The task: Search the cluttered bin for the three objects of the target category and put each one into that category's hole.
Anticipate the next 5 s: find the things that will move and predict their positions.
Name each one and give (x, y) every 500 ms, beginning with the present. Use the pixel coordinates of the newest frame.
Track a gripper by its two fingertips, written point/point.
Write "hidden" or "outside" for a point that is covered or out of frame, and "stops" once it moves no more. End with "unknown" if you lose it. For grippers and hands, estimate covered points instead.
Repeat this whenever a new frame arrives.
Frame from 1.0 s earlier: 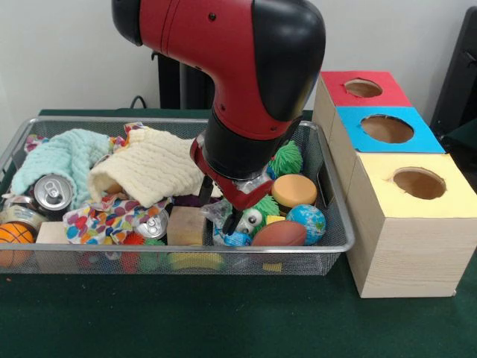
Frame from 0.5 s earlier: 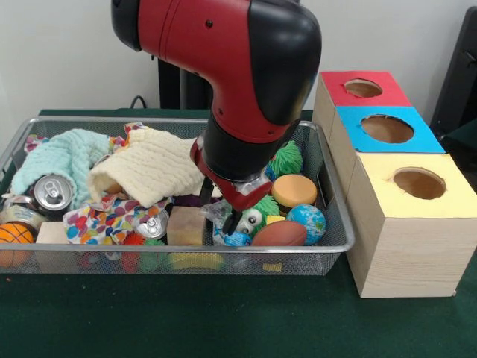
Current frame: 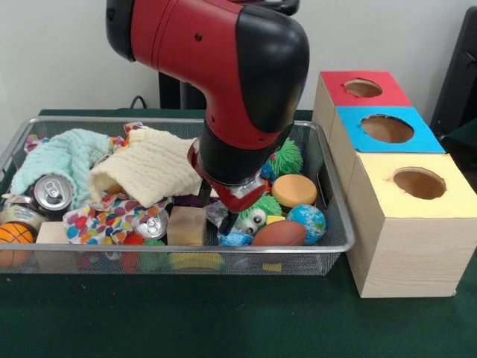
crushed plastic bottle with blue label: (230, 232) (231, 231) (230, 229) (230, 223) (229, 230) (227, 240) (227, 237) (252, 192) (282, 133) (345, 76) (383, 47)
wooden cube: (186, 227) (186, 227) (186, 227) (186, 227) (184, 226) (175, 225) stops
gripper: (218, 226)/(199, 206) (213, 227)/(196, 207) (219, 218)/(202, 197) (241, 211)/(223, 191) (226, 212)/(217, 202) (189, 232)/(189, 232) (191, 229)/(191, 229) (209, 175)/(209, 175) (229, 120)/(229, 120) (298, 61)/(298, 61) (354, 15)/(354, 15)

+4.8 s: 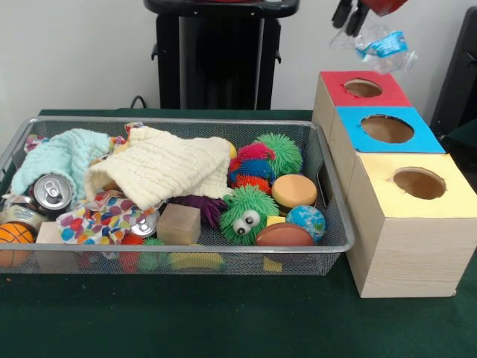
crushed plastic bottle with blue label: (376, 48) (391, 46) (373, 67) (367, 86) (365, 103) (365, 109) (379, 110) hidden hidden hidden hidden
gripper: (340, 24)/(340, 24) (355, 23)/(355, 23) (339, 43)/(339, 43) (338, 61)/(338, 61) (336, 81)/(336, 81) (337, 85)/(337, 85) (352, 86)/(352, 86) (363, 100)/(351, 74) (363, 99)/(351, 73) (367, 91)/(353, 64) (318, 131)/(302, 104)

